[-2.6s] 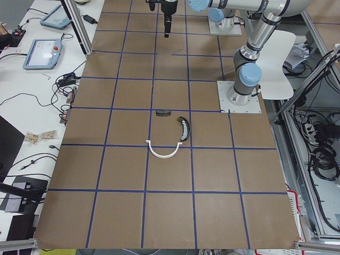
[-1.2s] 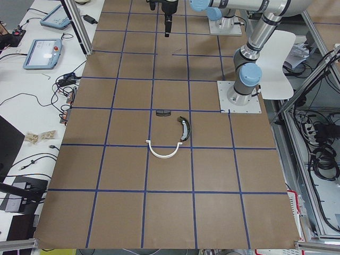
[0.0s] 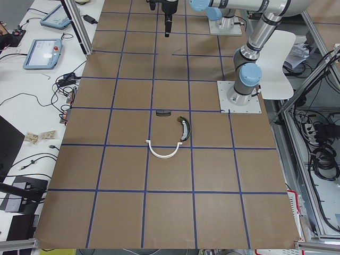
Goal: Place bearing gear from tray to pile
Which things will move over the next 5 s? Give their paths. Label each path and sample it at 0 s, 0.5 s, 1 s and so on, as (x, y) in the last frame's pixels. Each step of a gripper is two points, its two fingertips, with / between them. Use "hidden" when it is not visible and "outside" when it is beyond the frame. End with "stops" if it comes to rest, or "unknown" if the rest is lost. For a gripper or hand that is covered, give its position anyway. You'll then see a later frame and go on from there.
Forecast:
small black bearing gear: hidden hidden hidden hidden (152, 19) (157, 41) (161, 54) (165, 60) stops
robot's left gripper: (167, 37)/(167, 26) (167, 37)/(167, 26) (167, 37)/(167, 26) (167, 37)/(167, 26) (167, 37)/(167, 26) (167, 37)/(167, 26) (167, 37)/(167, 26) (167, 38)/(167, 28) (165, 43)/(165, 33) (166, 55)/(165, 45) (165, 62)/(165, 52)
robot's right gripper: outside outside outside outside (152, 20)/(153, 19) (157, 42)/(158, 41) (162, 58)/(164, 56) (164, 60)/(166, 57) (150, 35)/(155, 29) (148, 9)/(151, 3) outside

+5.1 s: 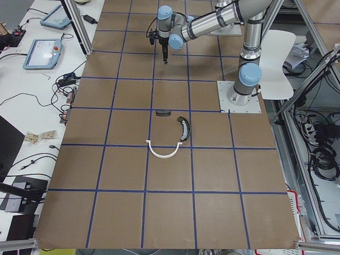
small black bearing gear: (166, 62) (165, 61) (165, 61) (164, 60) (162, 65) (161, 76) (160, 98) (160, 119) stops
robot's left gripper: (165, 62)/(164, 53) (166, 65)/(166, 56) (167, 65)/(167, 59) (165, 62)/(165, 59) (161, 62)/(161, 60) (160, 82)/(160, 79) (159, 110)/(160, 107) (160, 122)/(160, 118) (158, 122)/(160, 110) (158, 98)/(158, 86) (159, 60)/(157, 49)

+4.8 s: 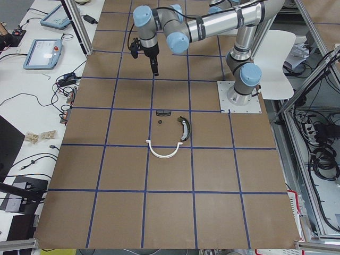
small black bearing gear: hidden hidden hidden (159, 42) (162, 48) (165, 54) (167, 58) stops
robot's left gripper: (157, 76)/(156, 64) (160, 47)/(159, 36) (158, 43)/(158, 32) (158, 42)/(158, 31) (158, 42)/(158, 31) (158, 42)/(158, 31) (158, 42)/(158, 32) (159, 43)/(159, 33) (164, 55)/(164, 46) (168, 60)/(167, 52) (169, 62)/(169, 54)
robot's right gripper: outside outside (154, 20)/(155, 19) (160, 42)/(161, 41) (167, 57)/(168, 55) (164, 56)/(167, 52) (154, 33)/(158, 27) (157, 6)/outside outside outside outside

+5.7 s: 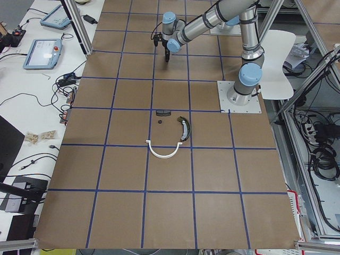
small black bearing gear: (167, 60) (165, 58) (161, 68) (154, 84) (154, 108) (157, 126) (159, 126) stops
robot's left gripper: (167, 62)/(167, 56) (166, 60)/(166, 57) (158, 63)/(158, 61) (153, 87)/(153, 84) (157, 115)/(157, 111) (157, 125)/(158, 121) (155, 127)/(157, 117) (155, 110)/(156, 97) (161, 66)/(159, 54) (159, 40)/(160, 30) (164, 36)/(165, 26)

